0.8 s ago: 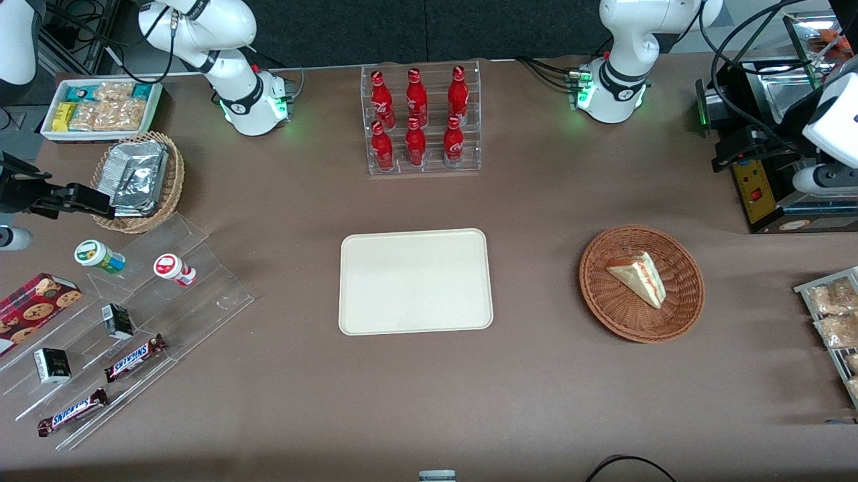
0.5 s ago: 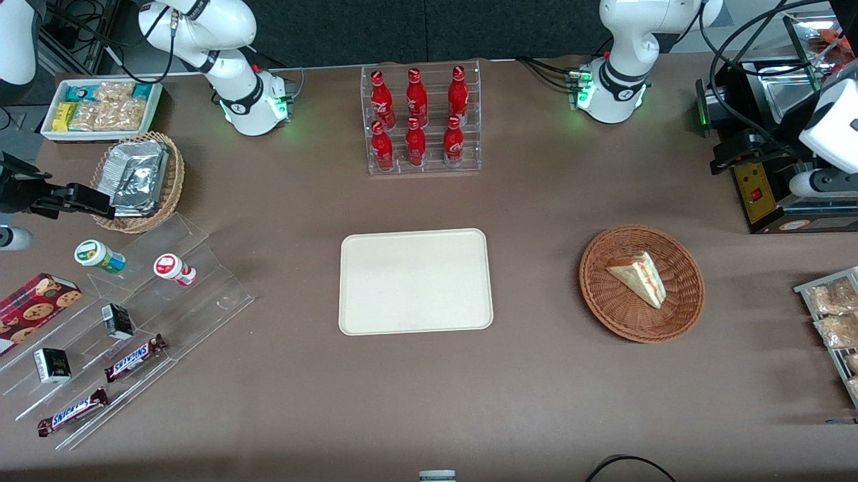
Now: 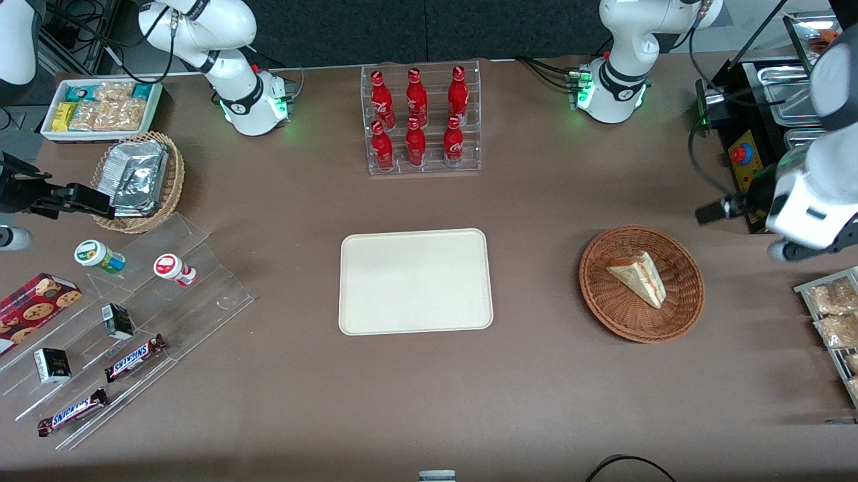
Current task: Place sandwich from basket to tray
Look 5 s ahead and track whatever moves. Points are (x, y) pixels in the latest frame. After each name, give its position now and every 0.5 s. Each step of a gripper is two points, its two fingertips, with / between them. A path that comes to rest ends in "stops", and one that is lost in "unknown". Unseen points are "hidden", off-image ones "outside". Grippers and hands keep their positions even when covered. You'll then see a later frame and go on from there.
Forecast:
triangular sandwich: (639, 277) (639, 277) (639, 277) (639, 277) (639, 277) (640, 281) (639, 284) (624, 262) (538, 262) (477, 271) (428, 277)
gripper: (701, 218)/(750, 202) (667, 267)/(694, 236) (644, 274)/(664, 244) (639, 276)/(658, 246) (633, 276)/(651, 247) (632, 276)/(646, 252) (636, 274)/(641, 266) (622, 248)/(626, 243) (527, 234)/(533, 231) (439, 252)/(445, 251) (423, 259)/(428, 258)

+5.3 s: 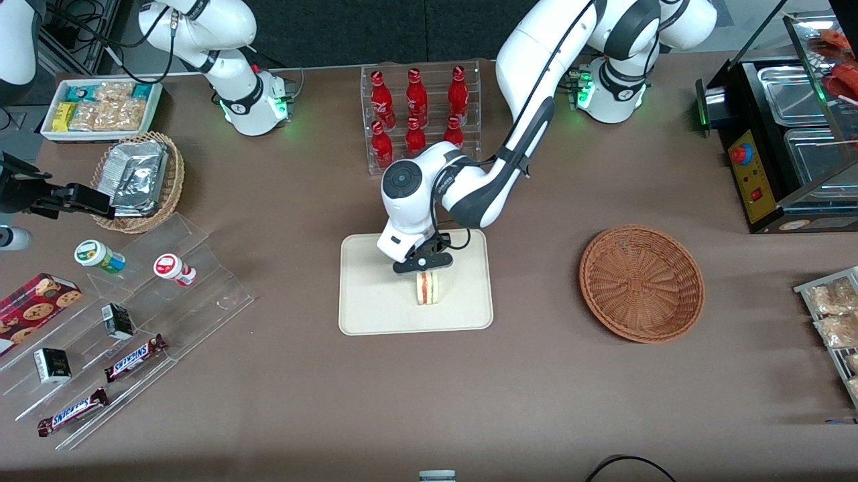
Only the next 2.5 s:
gripper: (423, 260)/(429, 259) (412, 264)/(441, 258) (481, 256)/(523, 237) (590, 231)/(638, 211) (680, 193)/(731, 184) (733, 171)/(787, 166)

